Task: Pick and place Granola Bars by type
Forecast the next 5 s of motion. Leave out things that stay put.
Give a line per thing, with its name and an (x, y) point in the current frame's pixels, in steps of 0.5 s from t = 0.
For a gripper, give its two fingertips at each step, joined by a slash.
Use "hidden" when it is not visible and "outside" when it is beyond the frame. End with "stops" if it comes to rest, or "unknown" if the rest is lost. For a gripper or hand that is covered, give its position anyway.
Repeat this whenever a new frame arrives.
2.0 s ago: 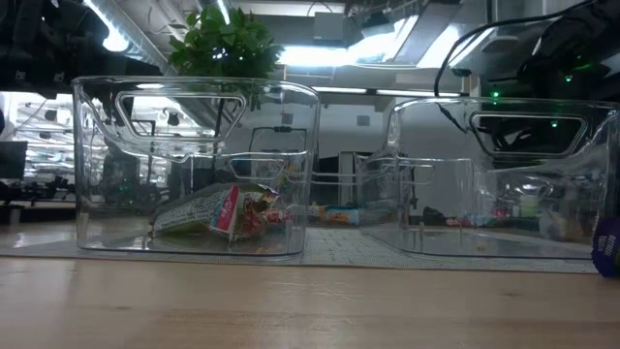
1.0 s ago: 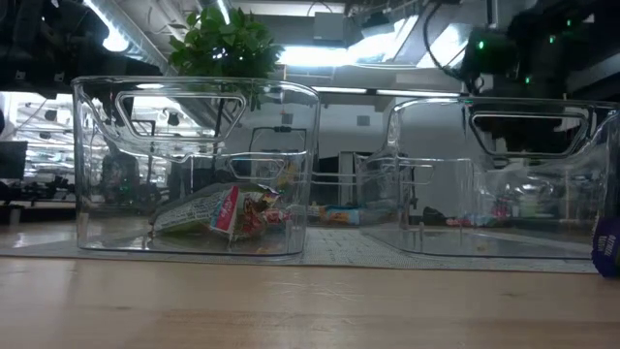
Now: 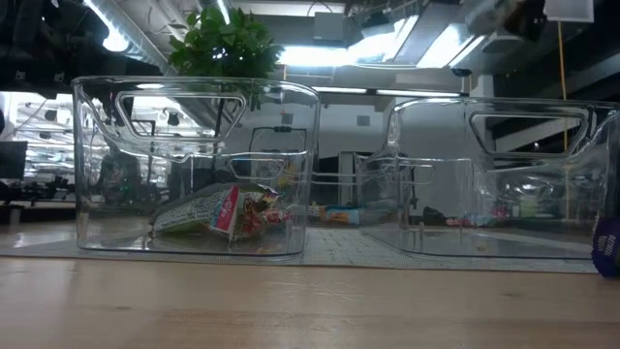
white wrapped granola bar: (499, 15) hidden hidden hidden (361, 30) (341, 105) (340, 154) (356, 177) (373, 200) (376, 205) (376, 205)
robot's right gripper: (490, 27)/(490, 28) outside outside outside (351, 27)/(351, 27) (336, 107)/(336, 107) (339, 156)/(340, 156) (352, 179)/(353, 179) (352, 181)/(356, 182) (353, 147)/(360, 149) (368, 57)/(374, 62)

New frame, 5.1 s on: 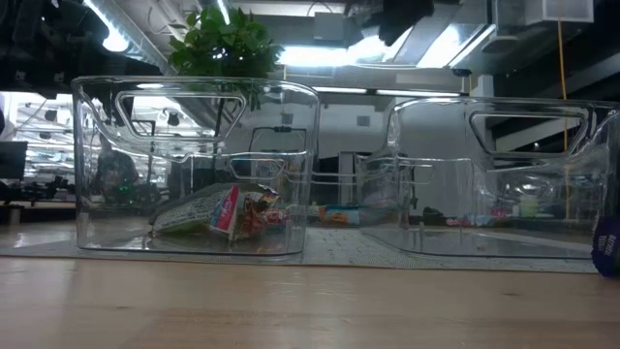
robot's right gripper: (377, 45)/(384, 50) outside outside outside outside outside outside outside outside outside outside

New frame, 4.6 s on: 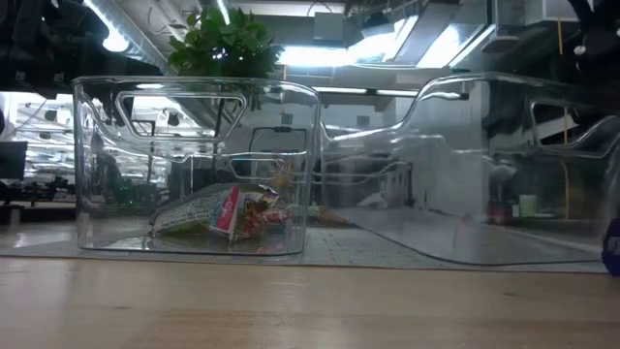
purple and green granola bar: (615, 246) hidden hidden hidden hidden hidden hidden hidden hidden (418, 98) (436, 166)
robot's right gripper: outside outside outside outside outside outside outside outside (414, 31)/(414, 32) (403, 90)/(403, 90) (427, 167)/(427, 167)

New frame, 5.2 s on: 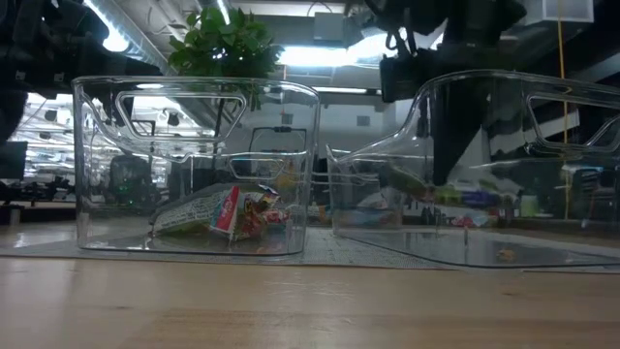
purple and green granola bar: (443, 190) (422, 209) (410, 221) stops
robot's right gripper: (432, 184)/(432, 184) (424, 172)/(424, 178) (465, 114)/(465, 128) (585, 27)/(573, 63) outside outside outside outside outside outside outside

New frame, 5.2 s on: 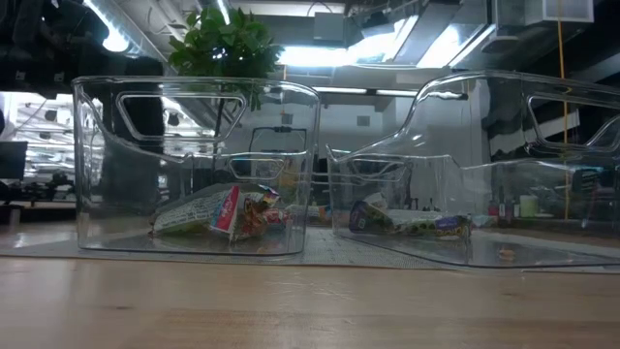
blue and white granola bar: hidden hidden hidden hidden (428, 38) (460, 124) (468, 176) (447, 214) (444, 225) stops
robot's right gripper: outside outside (367, 12)/(367, 14) outside (404, 17)/(404, 20) (423, 104)/(423, 107) (435, 156)/(435, 159) (434, 163)/(434, 168) (430, 149)/(431, 165) (391, 59)/(391, 77) (372, 15)/(378, 29)

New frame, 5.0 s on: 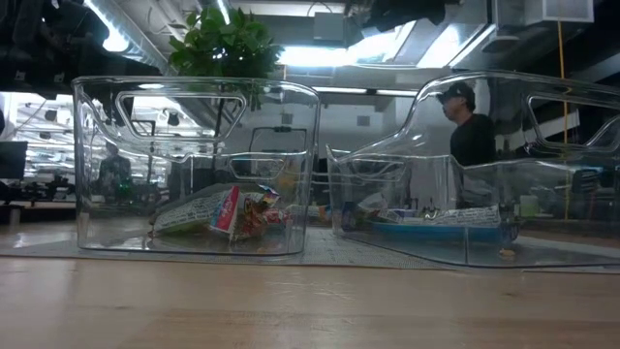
red wrapped granola bar: hidden hidden hidden hidden hidden hidden hidden hidden hidden (461, 151) (462, 97)
robot's right gripper: (372, 15)/(378, 29) (400, 61)/(412, 67) (425, 96)/(437, 96) (431, 138)/(443, 137) (444, 182)/(458, 175) (460, 209)/(472, 202) (460, 218)/(472, 213) (466, 229)/(475, 226) (475, 219)/(478, 219) (453, 156)/(457, 156) (442, 84)/(445, 87)

